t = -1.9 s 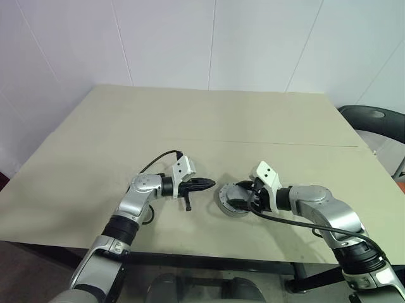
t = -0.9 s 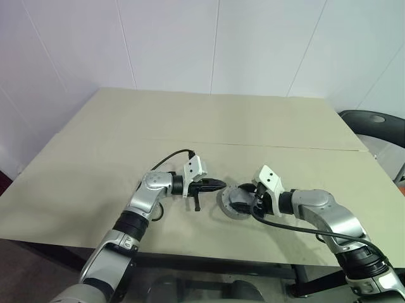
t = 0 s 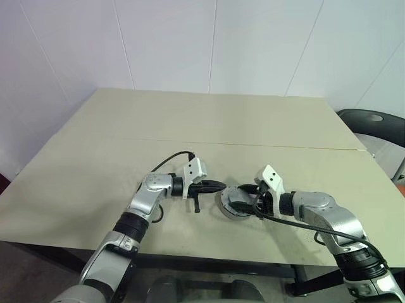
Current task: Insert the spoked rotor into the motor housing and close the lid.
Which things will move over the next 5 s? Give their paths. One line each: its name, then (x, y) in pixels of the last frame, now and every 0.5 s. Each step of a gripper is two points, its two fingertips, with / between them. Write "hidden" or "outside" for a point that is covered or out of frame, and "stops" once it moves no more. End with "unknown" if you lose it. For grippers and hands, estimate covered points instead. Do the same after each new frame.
gray round motor housing with lid: (237, 203) (237, 203) (237, 203) (238, 204) (242, 207) (245, 209) (246, 209) (246, 208) (234, 205) (222, 201) (218, 200)
left gripper: (227, 186)/(225, 185) (227, 187)/(225, 186) (231, 193)/(229, 191) (235, 198)/(234, 196) (239, 199)/(238, 197) (244, 200)/(243, 198) (244, 200)/(243, 198) (243, 199)/(242, 198) (241, 195)/(239, 193) (238, 190)/(237, 188) (238, 185)/(236, 183)
right gripper: (228, 204)/(237, 187) (228, 205)/(237, 187) (229, 206)/(238, 187) (230, 206)/(239, 188) (232, 209)/(242, 191) (238, 205)/(249, 189) (249, 206)/(256, 200) (254, 210)/(256, 212) (241, 203)/(244, 206) (229, 196)/(233, 201) (228, 193)/(231, 198)

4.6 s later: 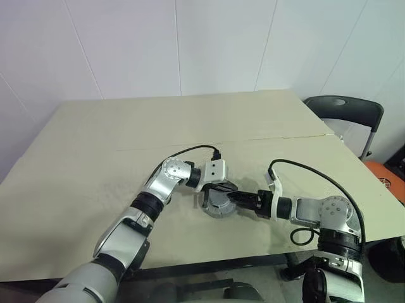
gray round motor housing with lid: (220, 201) (218, 199) (211, 193) (221, 167) (222, 139) (218, 143) (213, 146) (211, 142) (207, 133) (194, 130) (149, 133)
left gripper: (238, 189)/(236, 187) (238, 184)/(236, 182) (224, 166)/(222, 166) (190, 147)/(188, 151) (198, 136)/(192, 149) (209, 137)/(203, 149) (219, 137)/(214, 149) (217, 131)/(212, 144) (209, 120)/(205, 134) (194, 118)/(192, 132) (149, 121)/(149, 133)
right gripper: (227, 194)/(230, 199) (228, 193)/(232, 198) (221, 185)/(225, 190) (232, 163)/(235, 169) (233, 136)/(235, 145) (229, 139)/(232, 149) (225, 143)/(228, 153) (229, 139)/(233, 150) (239, 129)/(242, 144) (234, 129)/(238, 143) (230, 131)/(235, 145)

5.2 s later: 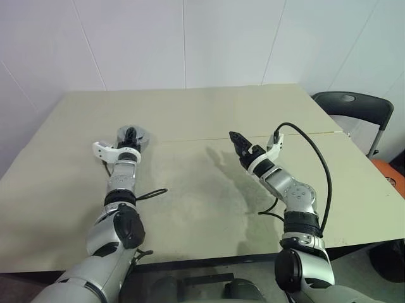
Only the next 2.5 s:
gray round motor housing with lid: (133, 138) (123, 150) (113, 162) (106, 166) (116, 159) (116, 159)
left gripper: (132, 128)/(133, 139) (125, 136)/(124, 148) (118, 145)/(115, 158) (93, 157)/(85, 170) (104, 138)/(85, 149) (149, 136)/(128, 134)
right gripper: (229, 132)/(235, 145) (228, 133)/(234, 146) (227, 134)/(232, 146) (226, 137)/(232, 148) (222, 139)/(227, 148) (220, 147)/(232, 144)

